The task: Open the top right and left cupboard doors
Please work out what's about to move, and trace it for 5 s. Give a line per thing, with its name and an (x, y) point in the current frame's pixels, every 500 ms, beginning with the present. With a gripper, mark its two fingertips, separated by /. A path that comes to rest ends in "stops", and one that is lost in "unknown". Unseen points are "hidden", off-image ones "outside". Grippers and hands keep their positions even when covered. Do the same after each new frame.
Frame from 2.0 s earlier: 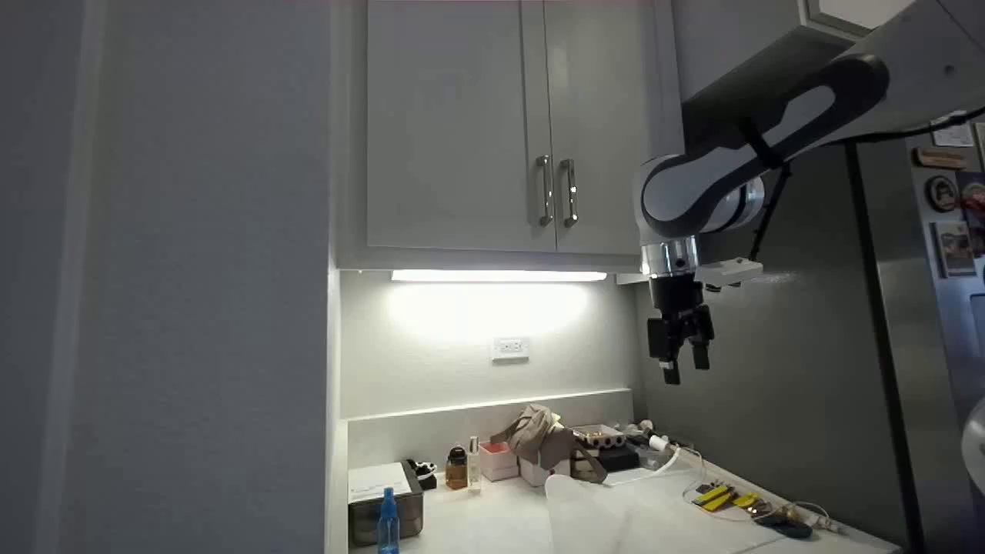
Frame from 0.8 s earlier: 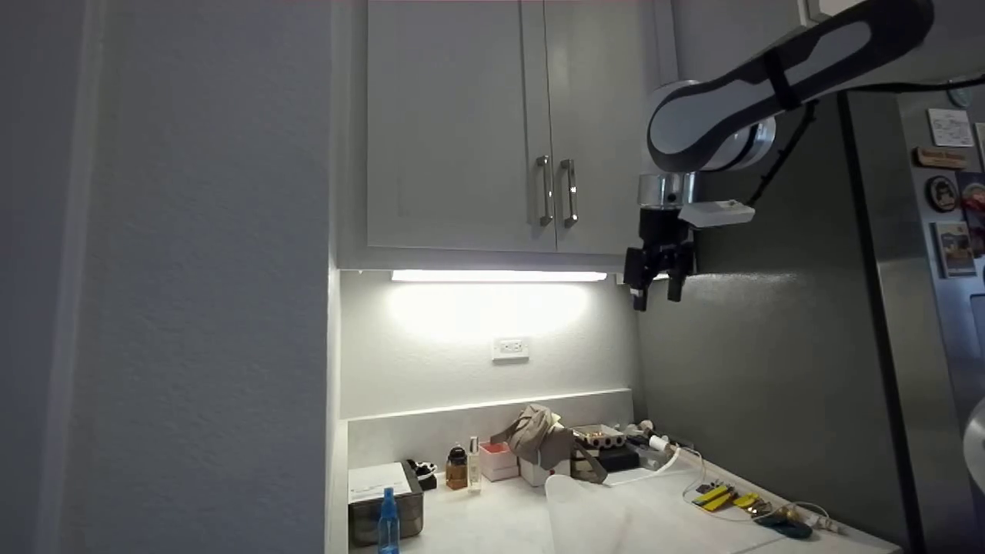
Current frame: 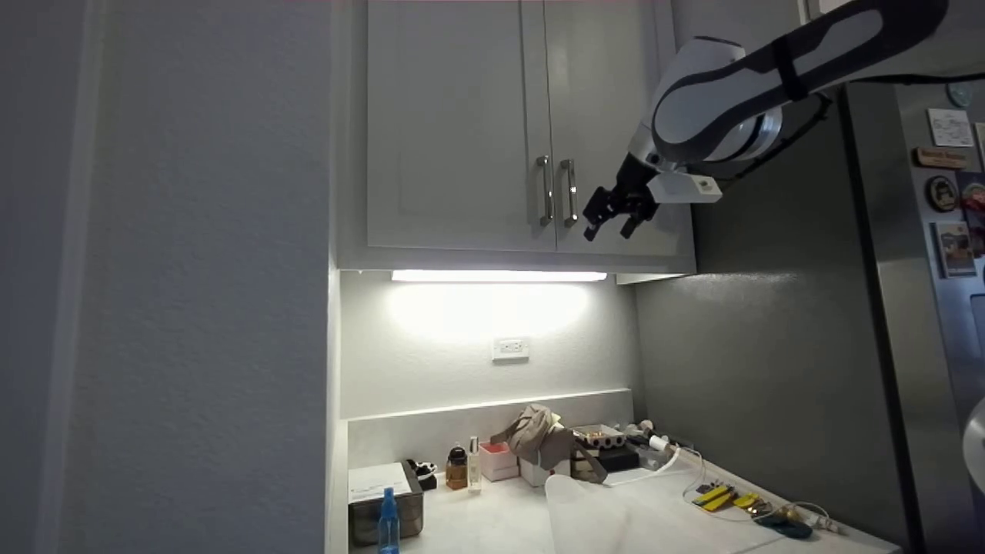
white cupboard door (right-hinged): (613, 126) (613, 126) (613, 126) (613, 126) (613, 126) (614, 126) (617, 126) (630, 125) (655, 123) (705, 118) (738, 117)
gripper: (623, 235)/(590, 238) (603, 226)/(571, 228) (594, 209)/(562, 210) (586, 199)/(554, 200) (575, 202)/(561, 202) (574, 203)/(567, 203) (583, 200)/(576, 200) (614, 192)/(608, 191) (656, 183)/(649, 183) (760, 171)/(751, 171) (835, 180)/(808, 181)

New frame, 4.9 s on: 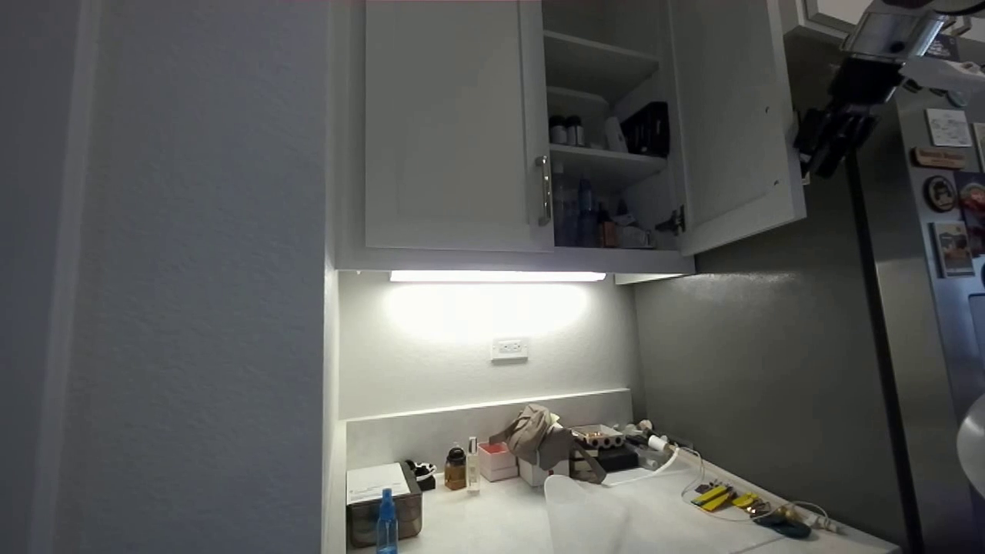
gripper: (821, 176)/(798, 176) (853, 189)/(829, 189) (849, 189)/(838, 181) (900, 150)/(912, 134) (925, 128)/(961, 105) (899, 131)/(947, 104) (805, 108)/(854, 72) (790, 66)/(843, 22) (738, 61)/(766, 29) (593, 135)/(587, 123) (531, 216)/(500, 221)

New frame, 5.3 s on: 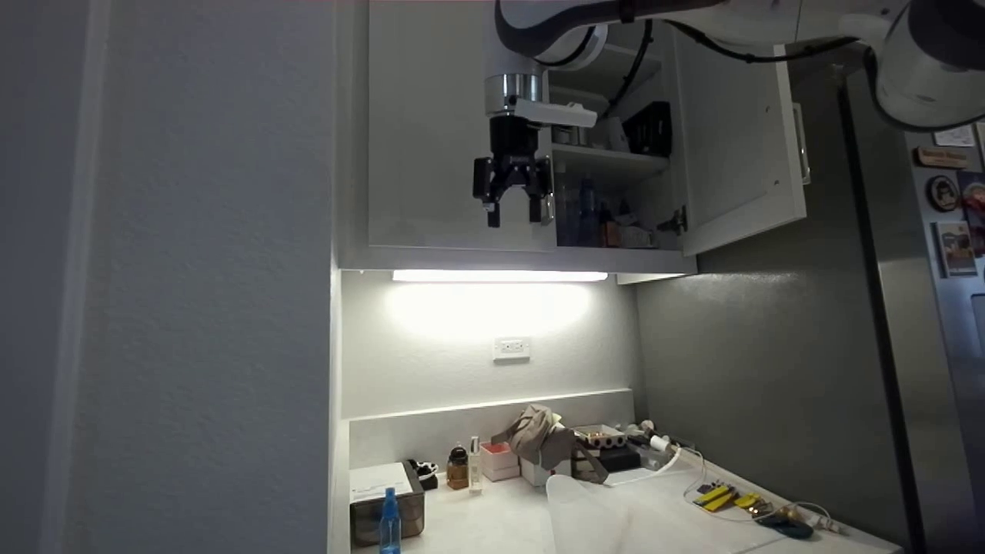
gripper: (532, 222)/(495, 226) (527, 220)/(484, 225) (556, 193)/(511, 197) (609, 163)/(563, 168) (625, 159)/(582, 162) (602, 163)/(561, 163) (578, 177)/(539, 176) (560, 192)/(522, 193) (547, 201)/(528, 202) stops

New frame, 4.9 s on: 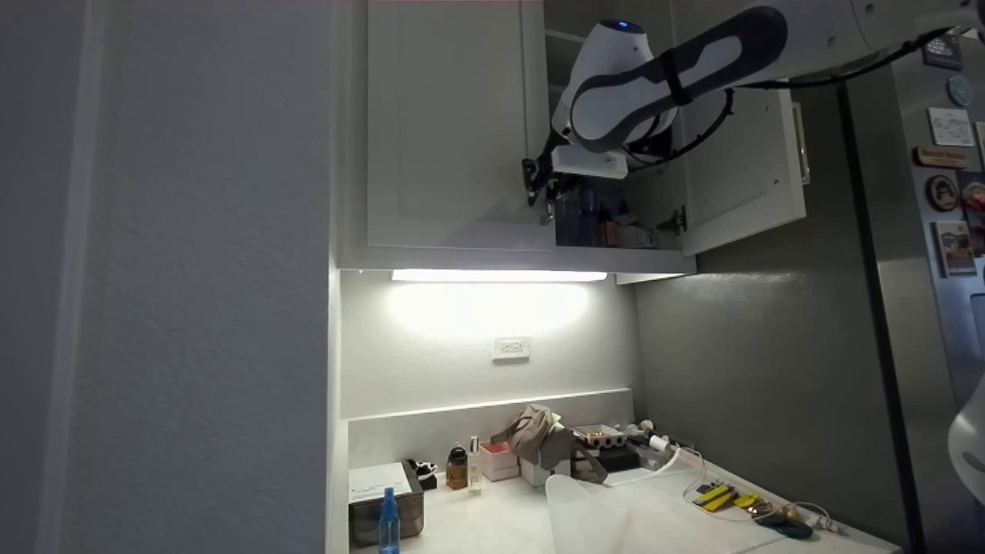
gripper: (548, 203)/(531, 203) (558, 207)/(542, 203) (569, 202)/(554, 195) (590, 196)/(575, 187) (593, 200)/(570, 193) (569, 181)/(535, 183) (566, 190)/(532, 196) (562, 184)/(528, 189) (550, 179)/(525, 182) stops

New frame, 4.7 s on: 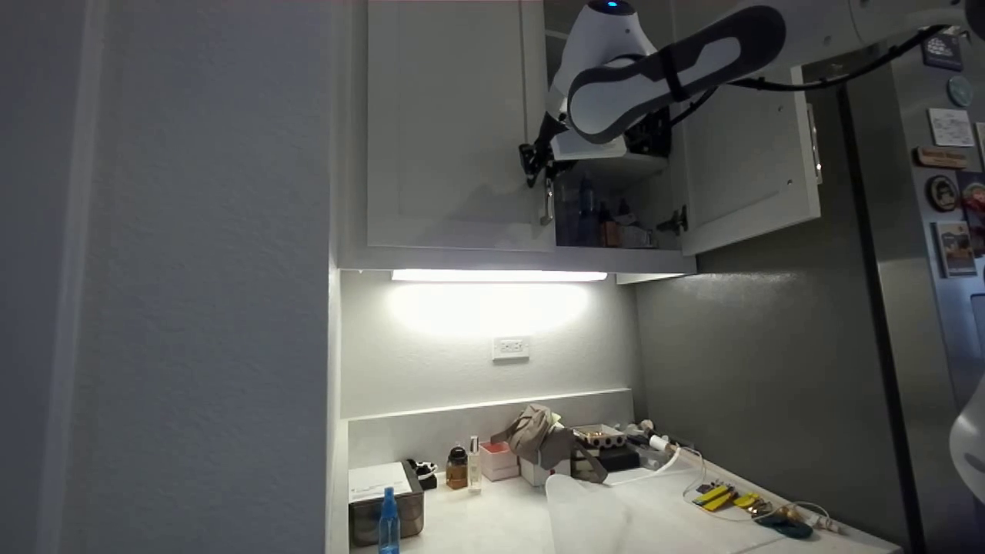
gripper: (546, 182)/(531, 184) (546, 182)/(532, 179) (548, 180)/(536, 174) (552, 174)/(540, 167) (554, 160)/(543, 152) (558, 145)/(547, 136) (558, 133)/(548, 121) stops

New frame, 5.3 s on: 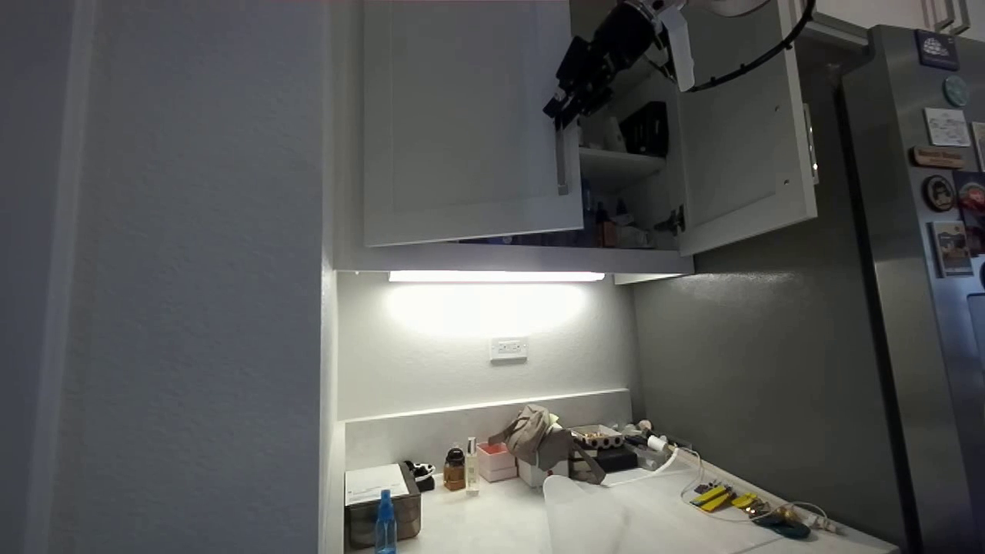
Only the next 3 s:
white cupboard door (left-hinged): (469, 119) (469, 118) (463, 115) (448, 109) (427, 108) (404, 110) (382, 112)
gripper: (556, 126)/(546, 114) (555, 119)/(547, 106) (539, 77)/(536, 44) outside (492, 105)/(473, 61) (549, 161)/(522, 144) (568, 185)/(536, 174)

